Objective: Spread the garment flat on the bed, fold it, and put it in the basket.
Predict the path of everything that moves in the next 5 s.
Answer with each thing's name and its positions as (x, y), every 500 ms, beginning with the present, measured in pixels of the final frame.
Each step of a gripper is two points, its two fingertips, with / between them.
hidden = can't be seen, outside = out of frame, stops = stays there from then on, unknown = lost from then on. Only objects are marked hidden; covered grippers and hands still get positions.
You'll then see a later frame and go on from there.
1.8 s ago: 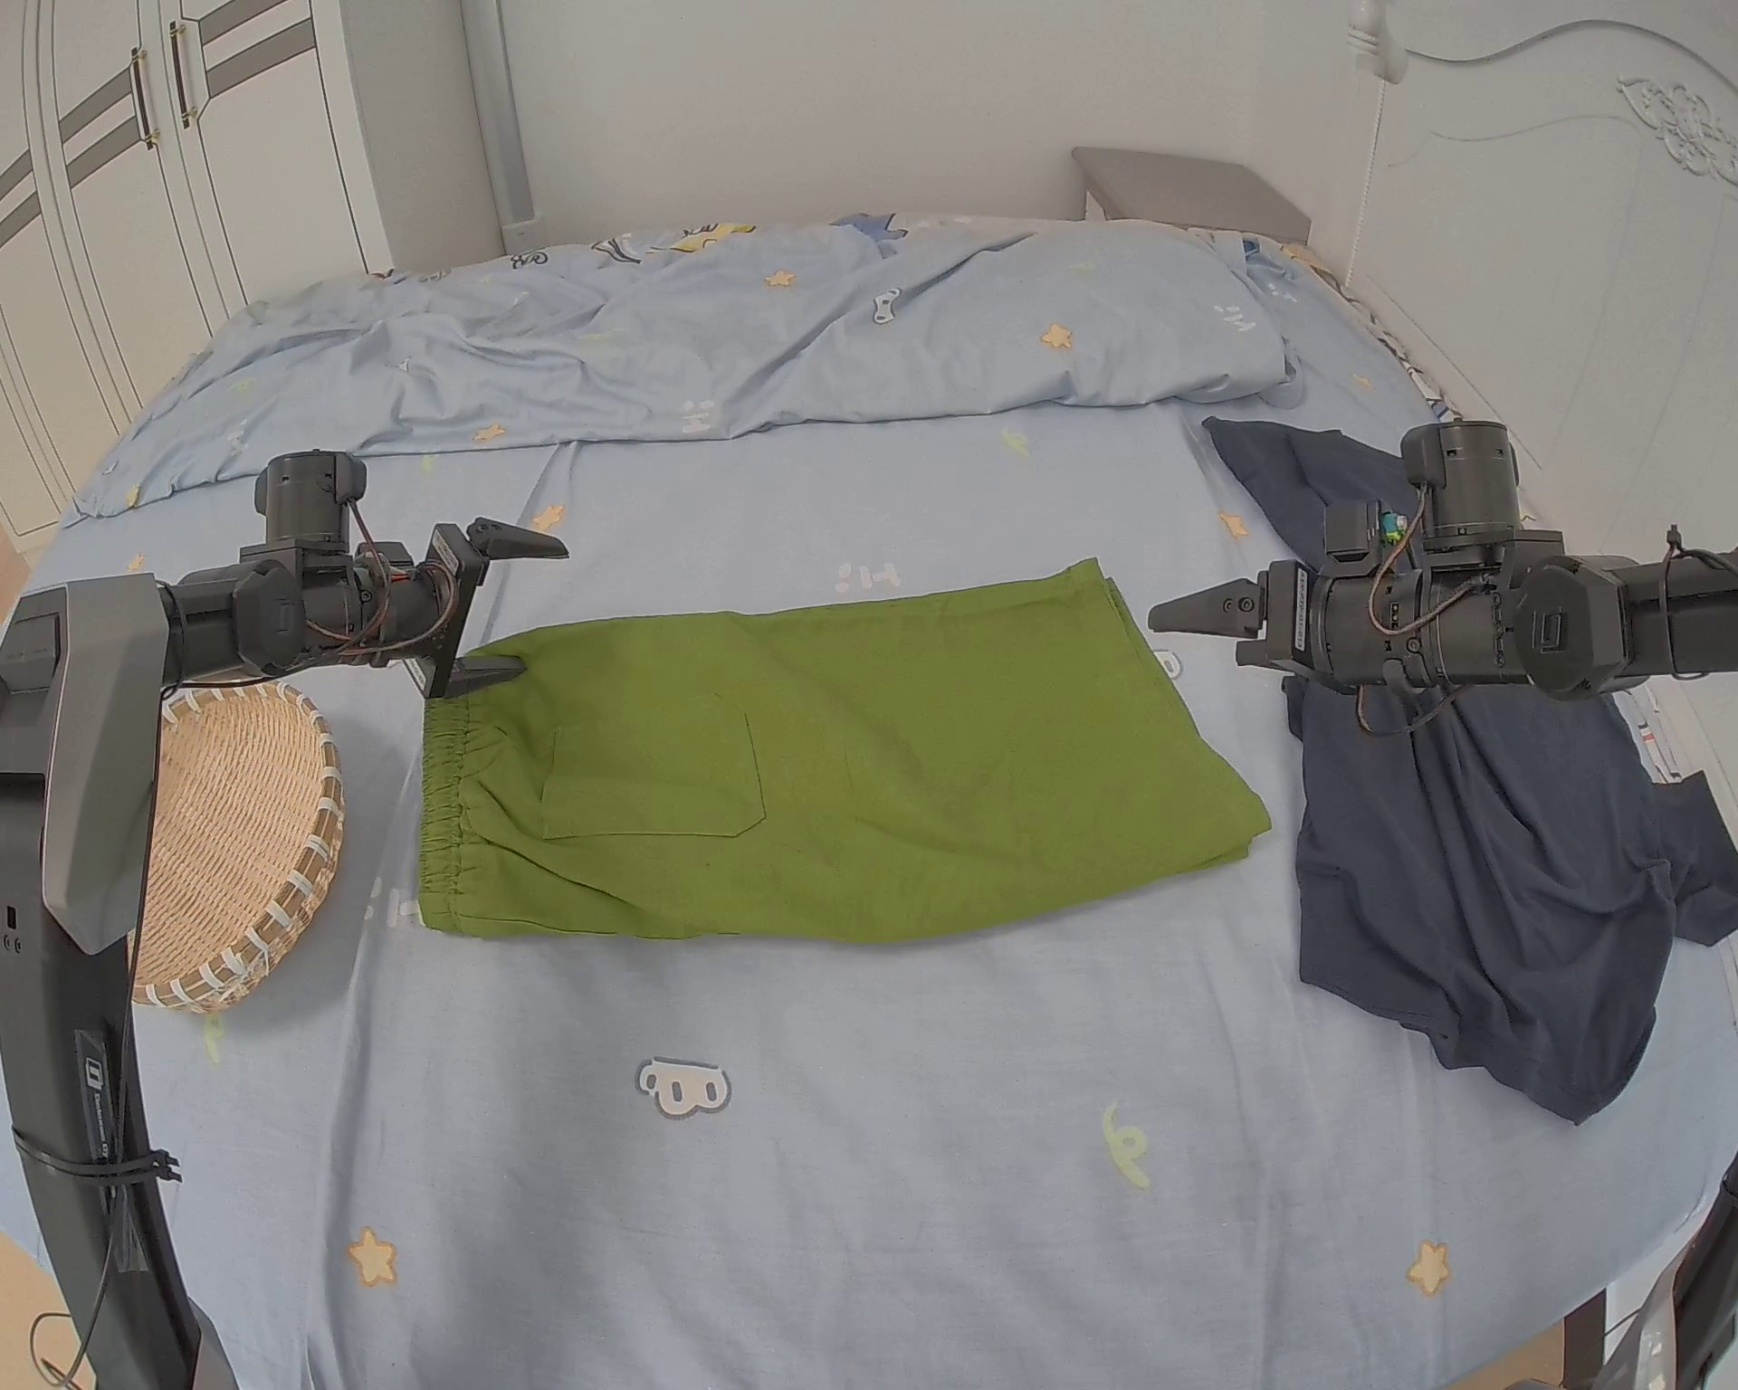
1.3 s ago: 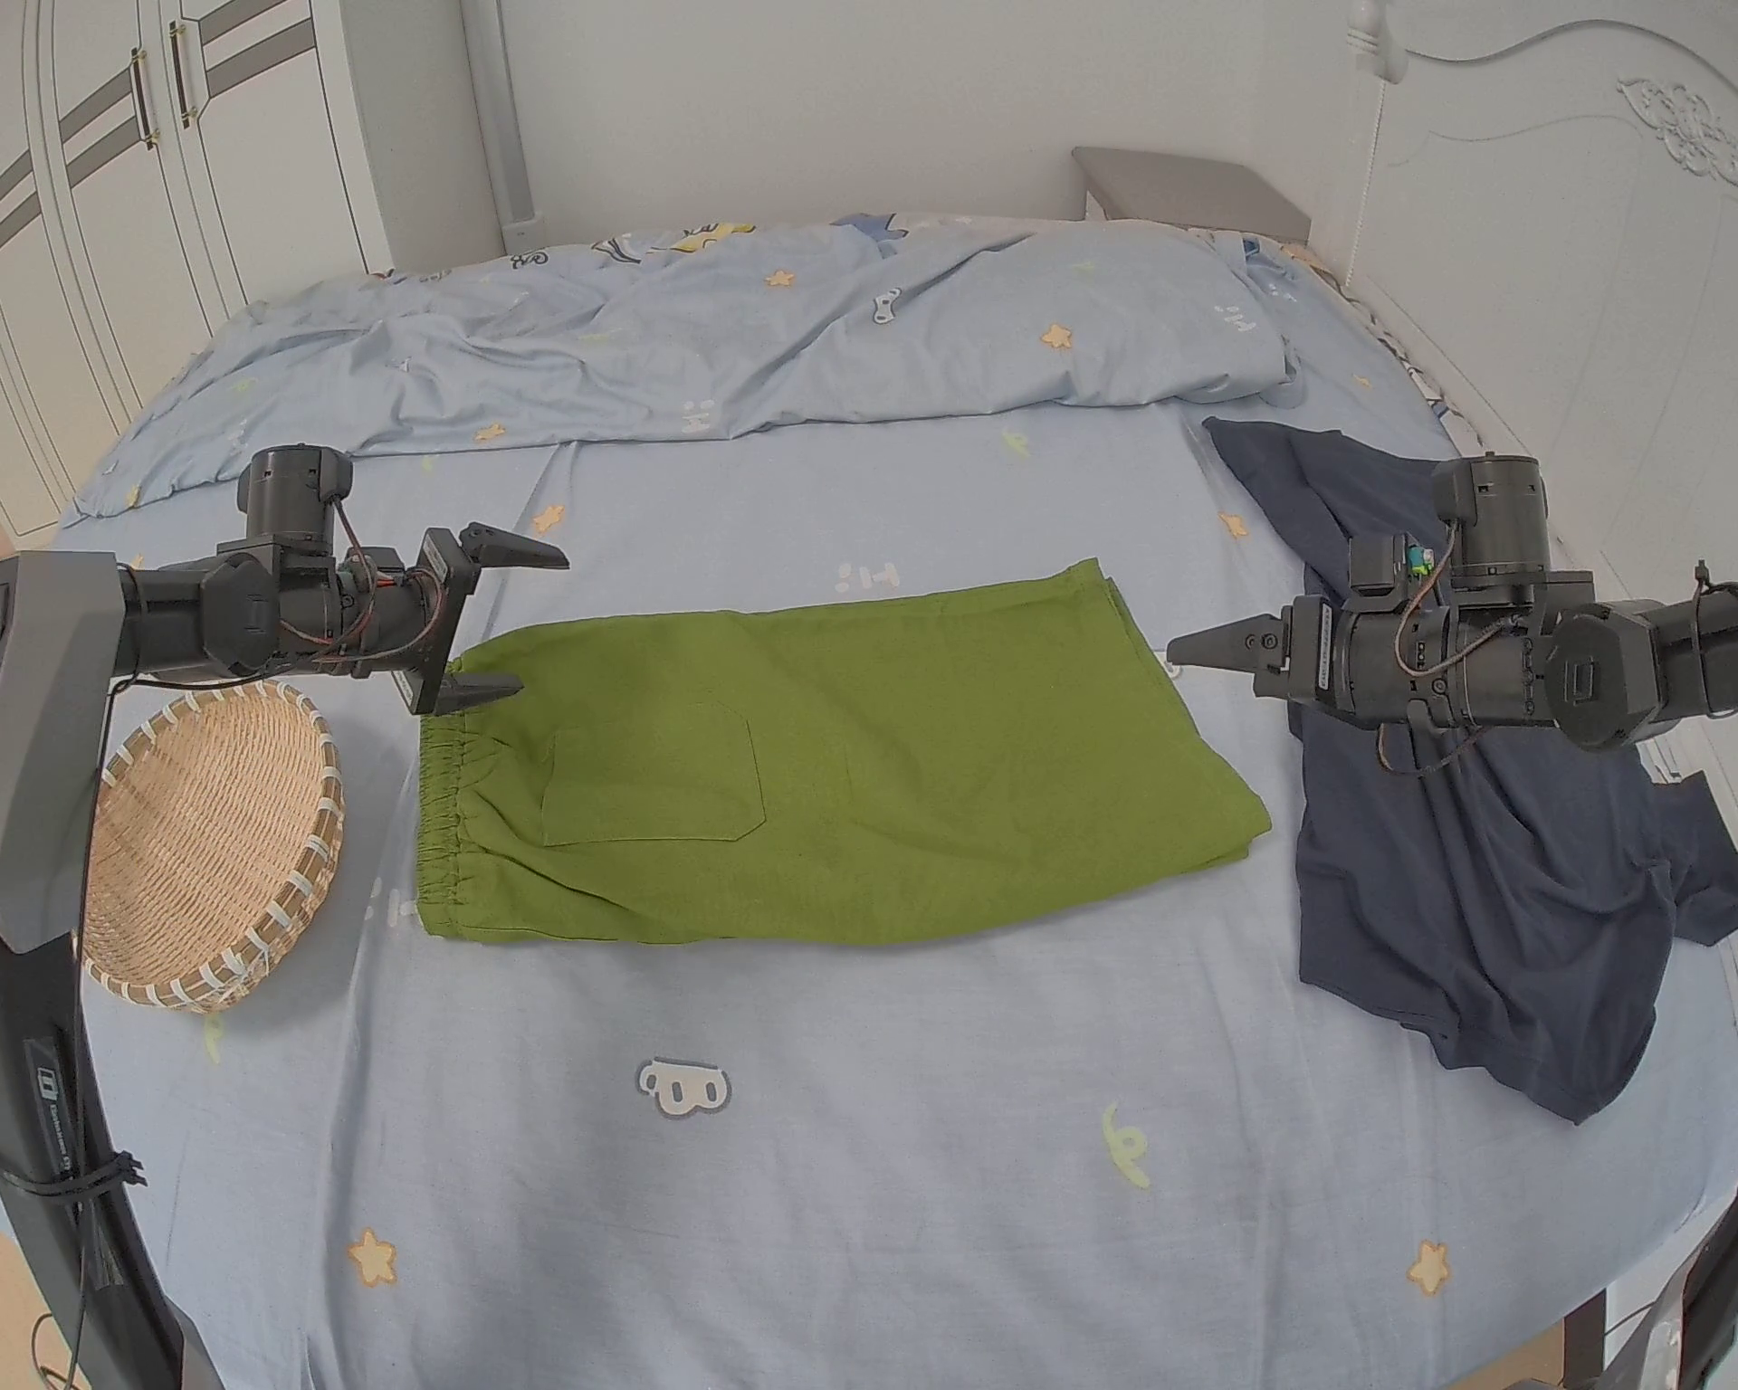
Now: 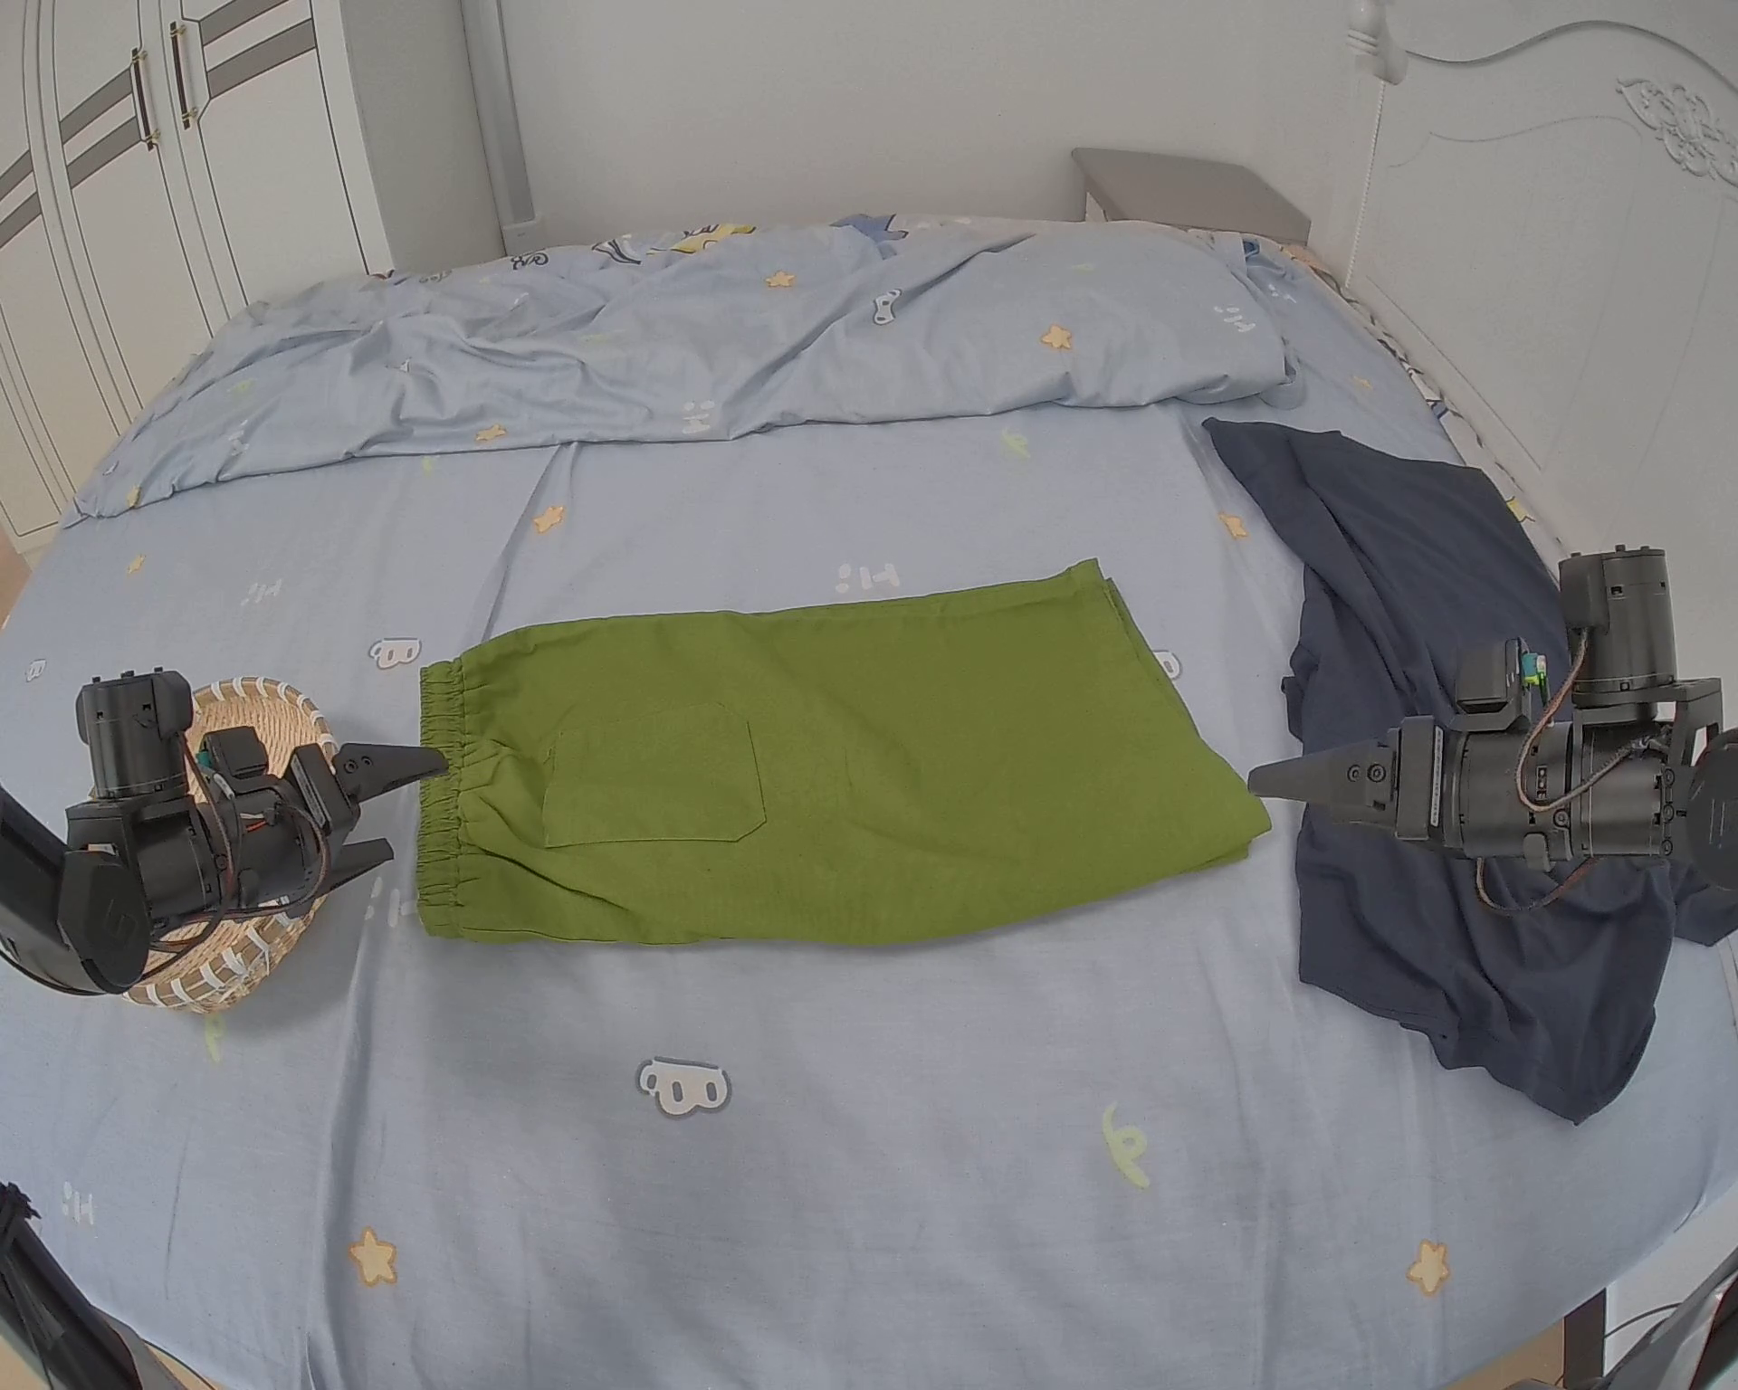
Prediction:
green shorts: (828, 768) (828, 768) (828, 768) (826, 767) (824, 766) (808, 761) (798, 761) (798, 763) (798, 763) (812, 795) (815, 886)
robot's left gripper: (381, 836)/(433, 755) (440, 860)/(506, 791) (433, 864)/(499, 799) (473, 867)/(522, 782) (495, 831)/(502, 817) (468, 782)/(475, 765) (454, 770)/(461, 754) (456, 770)/(463, 754) (458, 773)/(465, 757) (458, 786)/(465, 770) (432, 918)/(442, 907)
robot's right gripper: (1245, 786)/(1325, 809) (1242, 782)/(1322, 804) (1234, 796)/(1315, 817) (1232, 799)/(1313, 821) (1224, 804)/(1306, 825) (1218, 795)/(1297, 820) (1164, 827)/(1240, 857) (1133, 788)/(1195, 838) (1162, 833)/(1173, 846) (1183, 840)/(1187, 845) (1233, 1070)/(1238, 1073)

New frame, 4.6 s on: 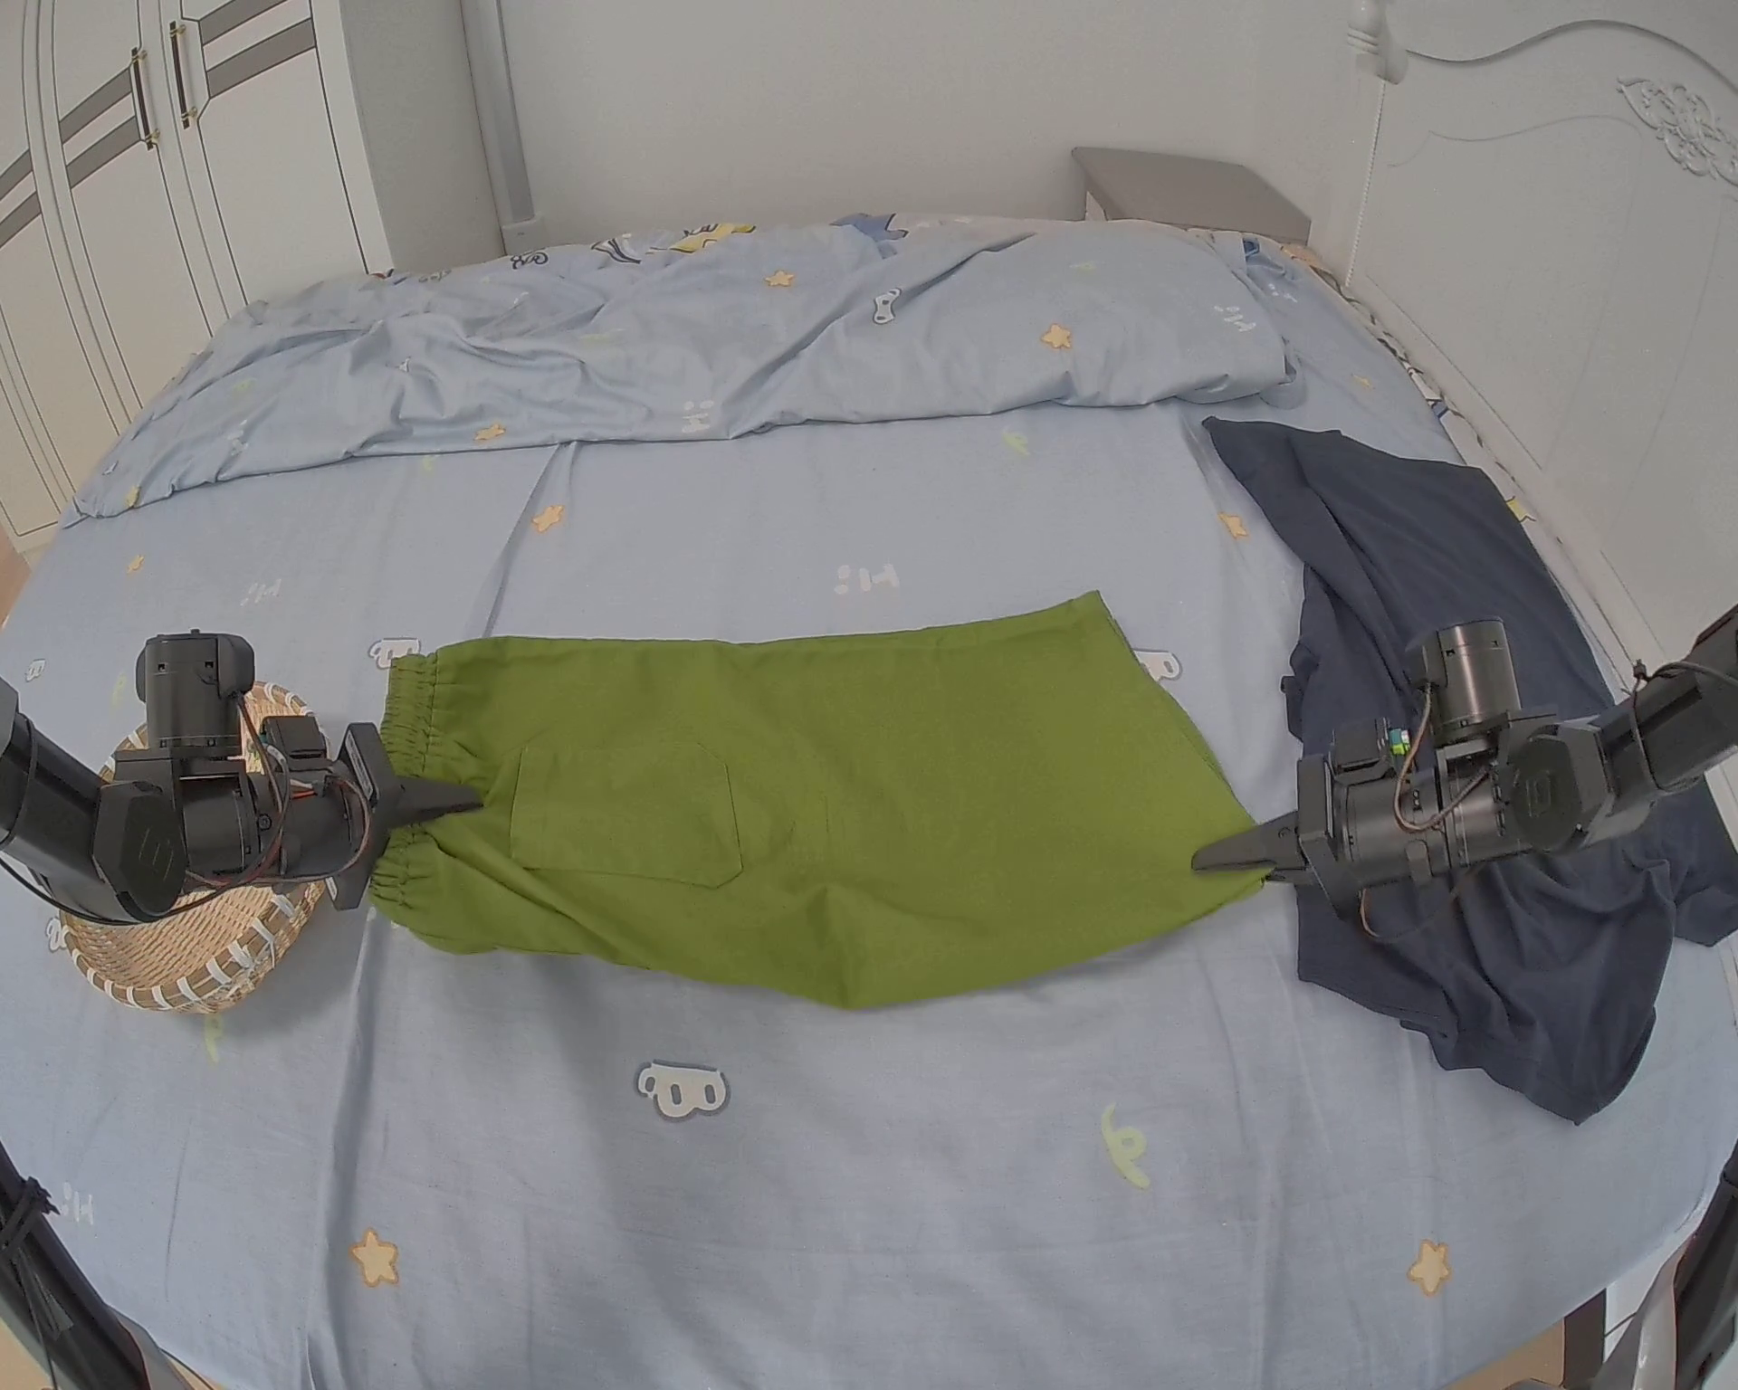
green shorts: (815, 804) (815, 907) (815, 1010) (815, 1113) (759, 1109) (704, 1106) (764, 1101) (841, 1101) (866, 1120) (890, 1139) (910, 1154)
robot's left gripper: (459, 809)/(467, 794) (420, 944)/(430, 933) (406, 1049)/(417, 1042) (400, 1064)/(411, 1058) (304, 1027)/(317, 1025) (272, 983)/(286, 985) (431, 898)/(455, 903) (716, 938)/(749, 946) (857, 1024)/(891, 1032) (907, 1063)/(1098, 1088) (842, 1007)/(1037, 981)
robot's right gripper: (1189, 865)/(1194, 871) (1242, 1125)/(1248, 1127) (1260, 1264)/(1265, 1262) (1223, 1286)/(1283, 1274) (1312, 982)/(1365, 1007) (1359, 895)/(1405, 926) (1371, 886)/(1414, 917) (1368, 896)/(1411, 927) (1363, 904)/(1407, 934) (1360, 906)/(1405, 936) (1336, 939)/(1382, 960)

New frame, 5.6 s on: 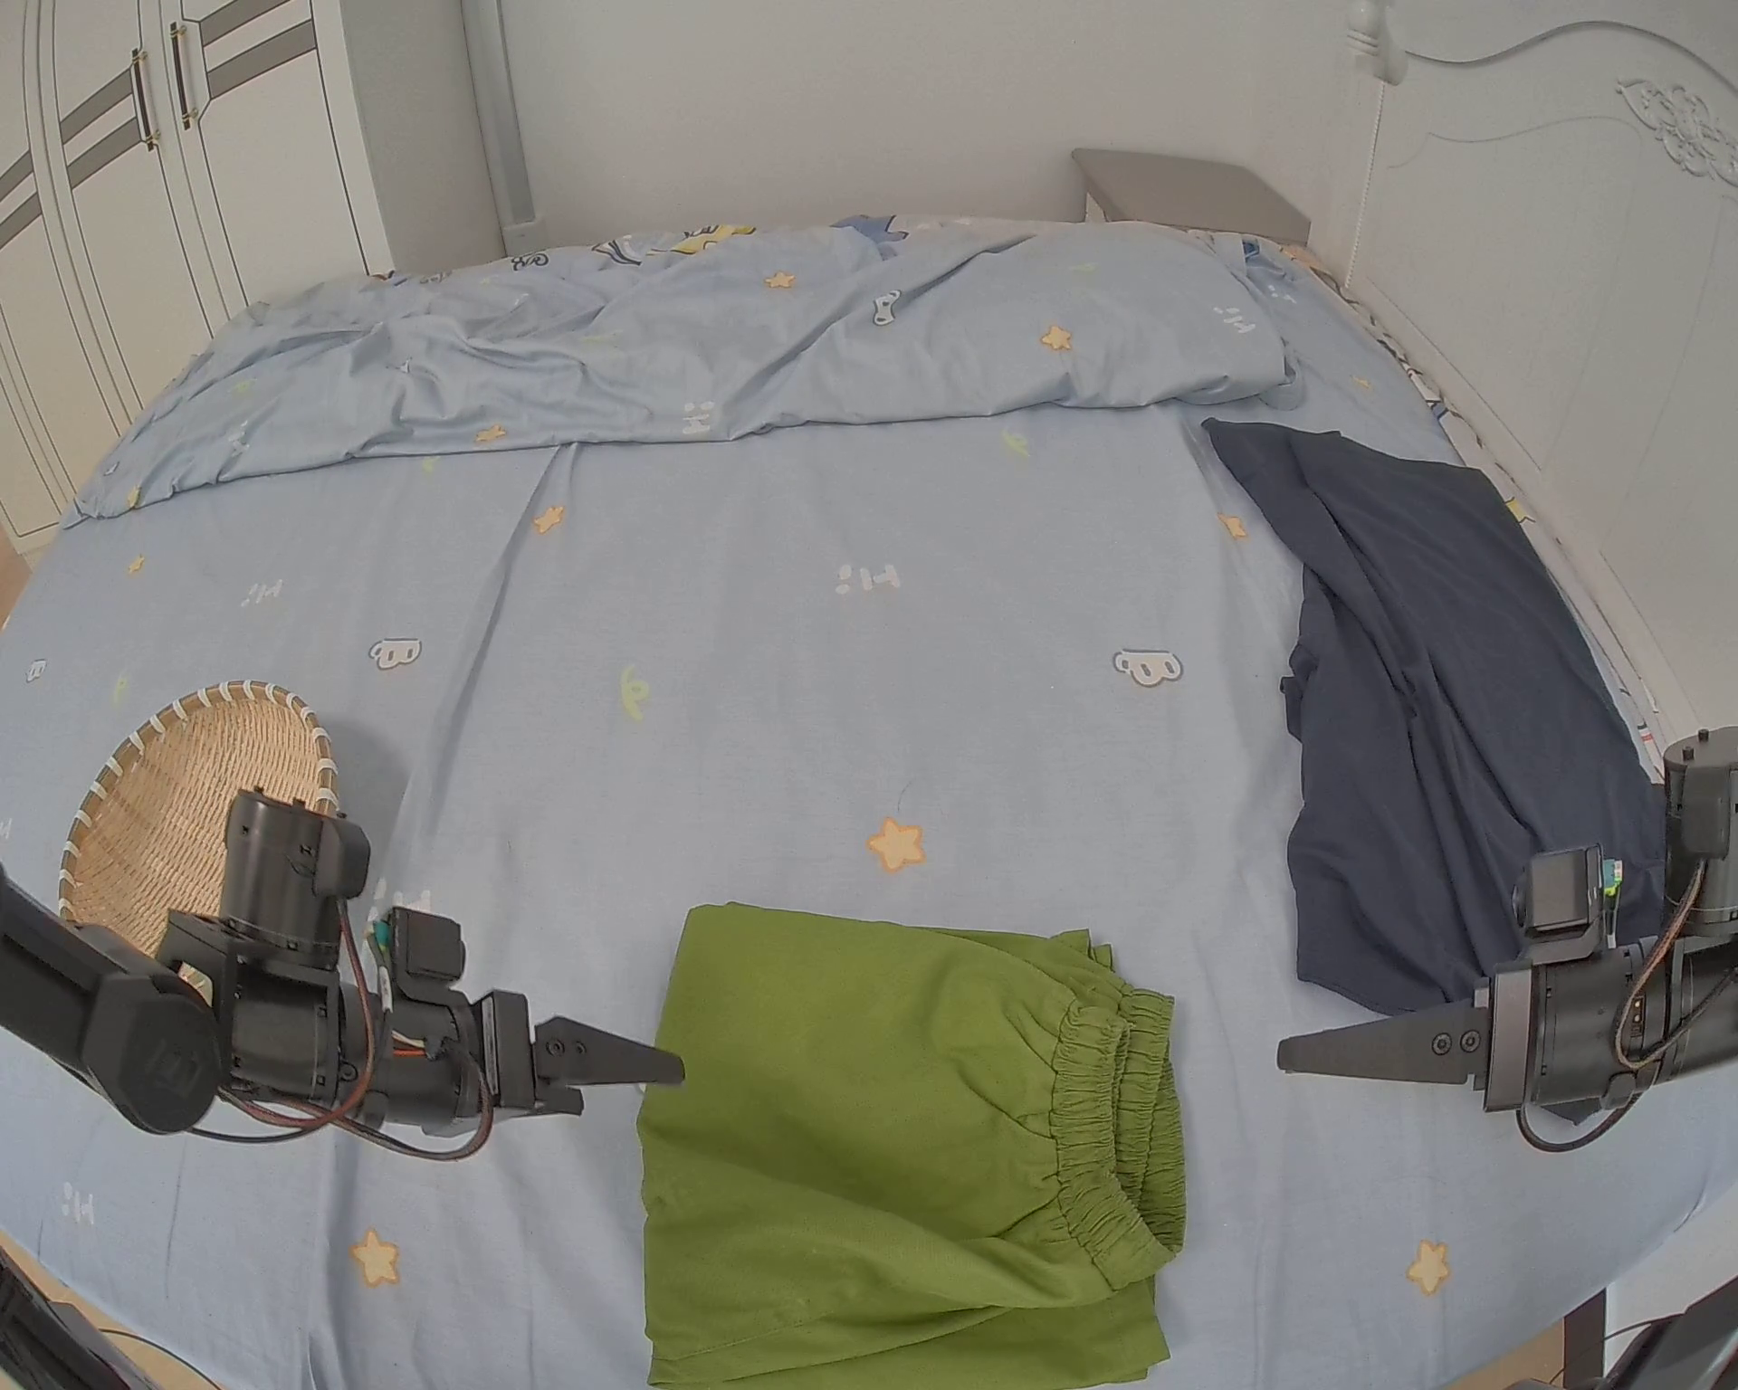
green shorts: (910, 1154) (910, 1154) (915, 1154) (872, 1139) (747, 1061) (650, 990) (646, 983) (666, 1016) (678, 1026) (630, 924) (481, 668)
robot's left gripper: (575, 1090)/(669, 1059) (703, 1162)/(800, 1145) (774, 1169)/(826, 1156) (758, 1138)/(767, 1134) (666, 1048)/(676, 1042) (581, 907)/(591, 900) (589, 915)/(598, 907) (622, 949)/(633, 943) (646, 976)/(657, 971) (625, 835)/(635, 835) (424, 531)/(431, 527)
robot's right gripper: (1275, 1058)/(1325, 1050) (1265, 1076)/(1316, 1063) (1261, 1077)/(1313, 1065) (1275, 1010)/(1329, 1018) (1330, 846)/(1380, 890) (1350, 788)/(1398, 843) (1363, 772)/(1408, 829) (1364, 772)/(1409, 829) (1369, 767)/(1413, 825) (1386, 756)/(1426, 815) (1407, 739)/(1442, 799)

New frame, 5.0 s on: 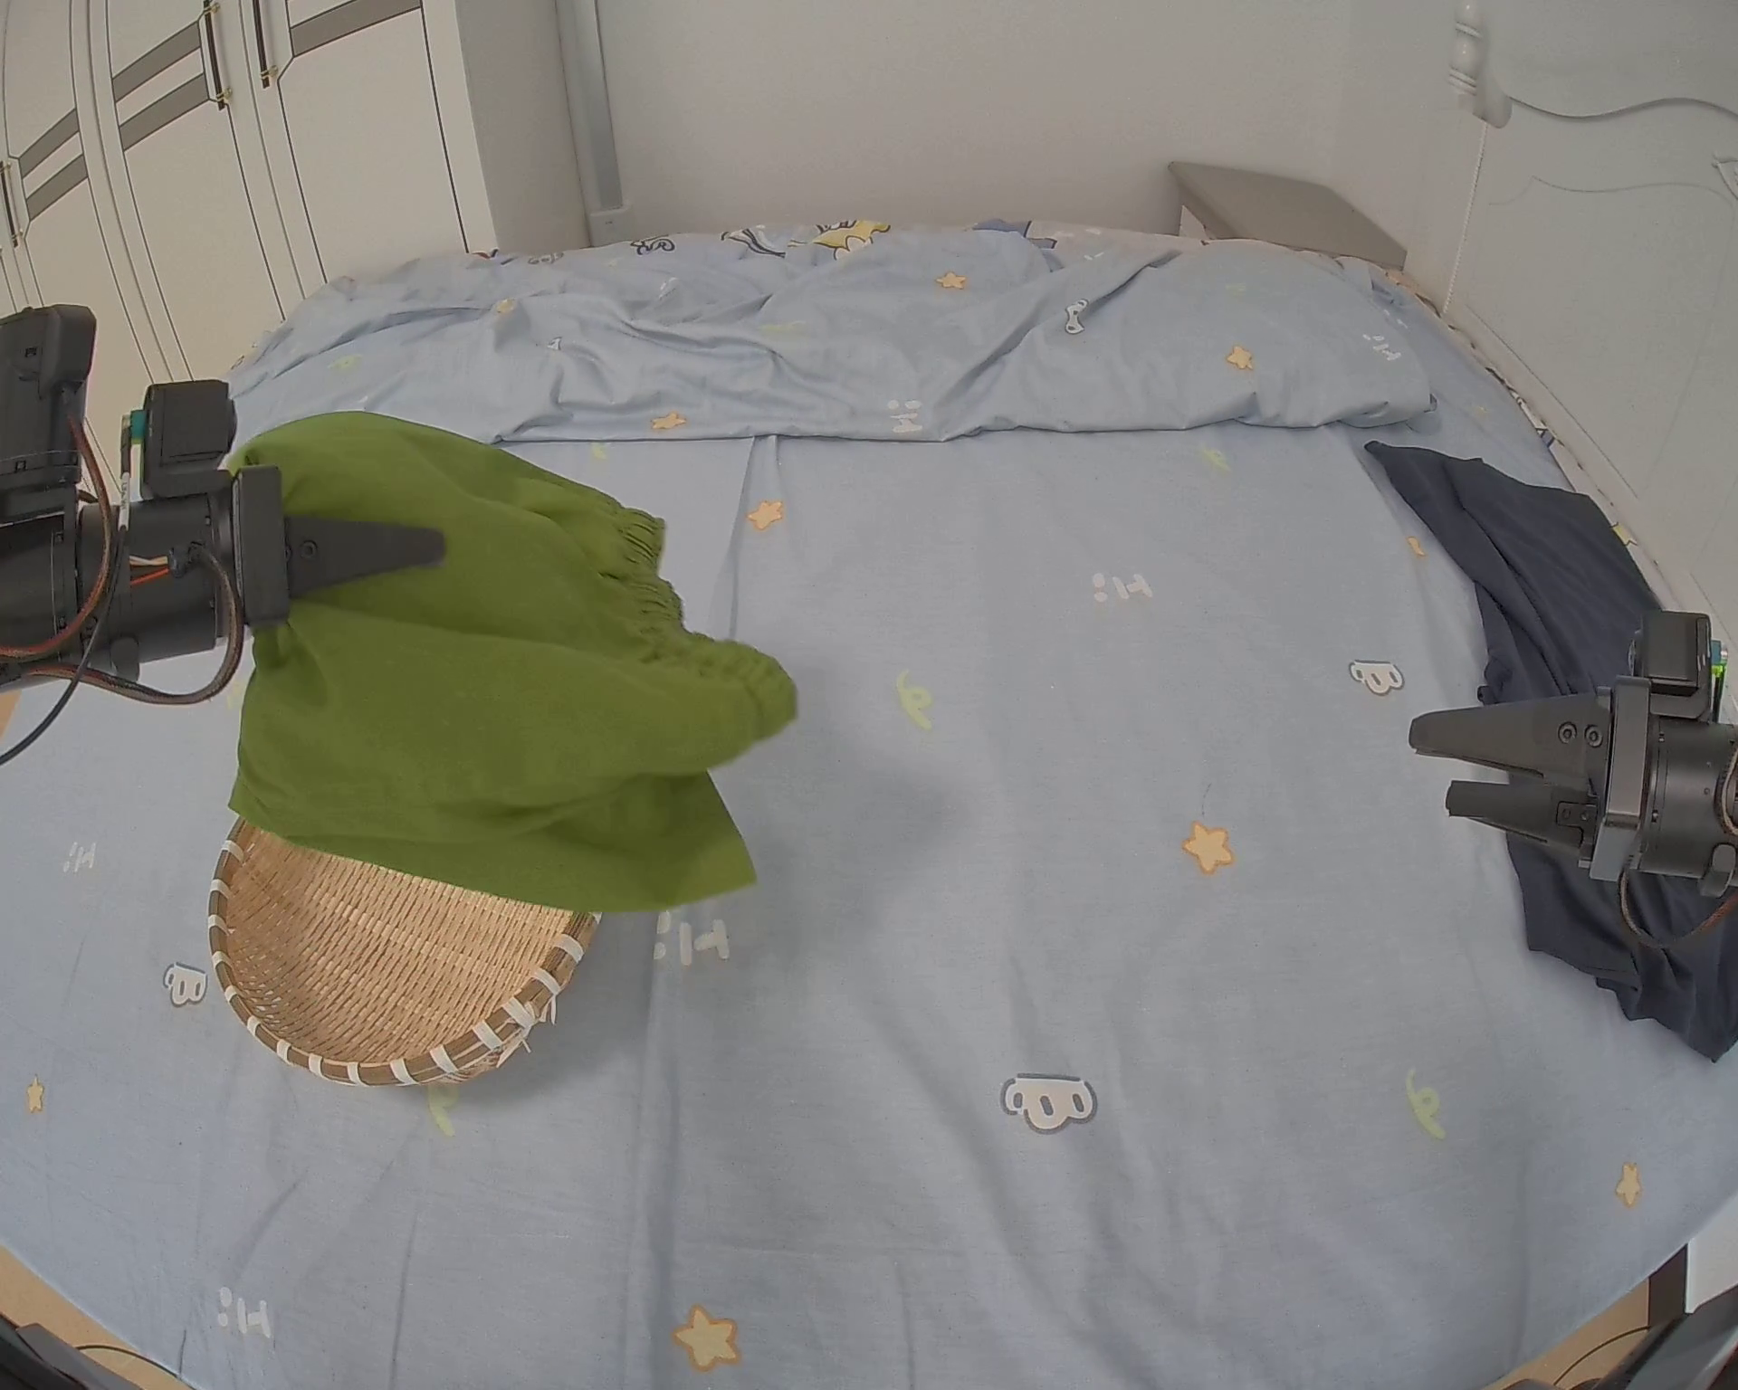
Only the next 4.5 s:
green shorts: (481, 668) (462, 801) (443, 839) stops
robot's left gripper: (424, 531)/(431, 527) (348, 722)/(356, 717) (334, 858)/(342, 855) (384, 928)/(393, 926) (286, 868)/(391, 849) (241, 793)/(353, 783) (93, 937)/(205, 981) (87, 1166)/(191, 1217) (90, 1174)/(205, 1241) (74, 1168)/(192, 1227)
robot's right gripper: (1407, 739)/(1442, 799) (1408, 746)/(1442, 804) (1410, 761)/(1440, 814) (1413, 761)/(1442, 813) (1414, 758)/(1442, 812) (1503, 754)/(1503, 789) (1595, 1126)/(1624, 1013) (1542, 1349)/(1596, 1224) outside/(1566, 1283) (1563, 1290)/(1645, 1180)

